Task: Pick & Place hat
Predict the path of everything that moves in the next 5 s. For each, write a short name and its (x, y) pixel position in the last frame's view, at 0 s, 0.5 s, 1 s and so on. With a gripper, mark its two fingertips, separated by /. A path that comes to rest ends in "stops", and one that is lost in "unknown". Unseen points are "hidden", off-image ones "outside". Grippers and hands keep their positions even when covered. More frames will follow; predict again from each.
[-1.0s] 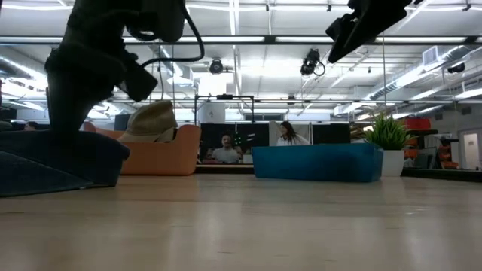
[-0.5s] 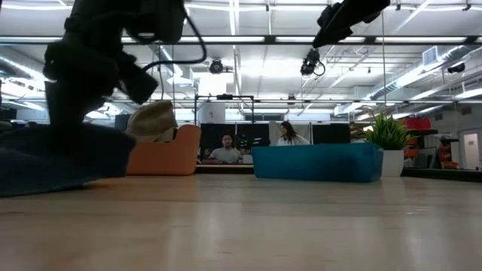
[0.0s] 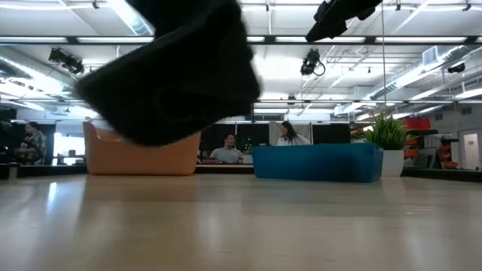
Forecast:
dark blue cap: (178, 84) (194, 80) (210, 75) (226, 70) (226, 66) (227, 62) (230, 64) (242, 86) (255, 108) (274, 118) (294, 127)
robot's left gripper: (172, 44)/(171, 44) (204, 36)/(203, 36) (204, 36)/(203, 36) (212, 39)/(211, 39) (211, 39)/(210, 39) (215, 38)/(214, 39) (215, 31)/(214, 32) (226, 33)/(223, 34) (232, 30)/(220, 34) (231, 30)/(223, 32) (232, 29)/(227, 30)
robot's right gripper: (321, 27)/(308, 40) (288, 27)/(275, 43) (248, 48)/(239, 59) (261, 81)/(252, 91) (245, 65)/(241, 71) (254, 82)/(249, 86) (255, 87)/(252, 88) (261, 90)/(260, 90) (272, 74)/(272, 74) (315, 62)/(315, 62) (325, 100)/(325, 100)

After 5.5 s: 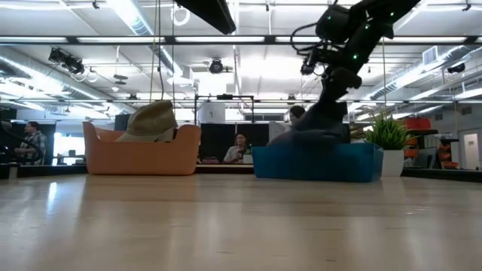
dark blue cap: (313, 136) (325, 143) (325, 148) stops
robot's left gripper: (232, 32)/(228, 32) (233, 36)/(230, 37) (232, 24)/(231, 22) outside (158, 6)/(158, 5) (153, 23)/(153, 23) (146, 24)/(146, 24) (129, 15)/(129, 15) (123, 38)/(123, 38) (122, 56)/(122, 56) (126, 63)/(126, 63)
robot's right gripper: (317, 109)/(317, 109) (323, 121)/(323, 121) (331, 119)/(331, 119) (333, 28)/(333, 32) (366, 5)/(366, 5) (376, 9)/(376, 9) (403, 6)/(403, 6) (398, 18)/(398, 18) (392, 24)/(392, 24) (393, 21)/(393, 21) (395, 16)/(395, 16)

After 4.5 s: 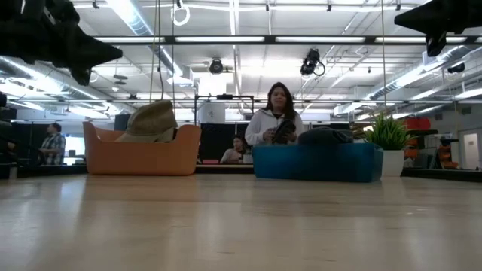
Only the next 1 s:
robot's right gripper: (393, 21)/(393, 21) (395, 16)/(395, 16) (380, 33)/(380, 33)

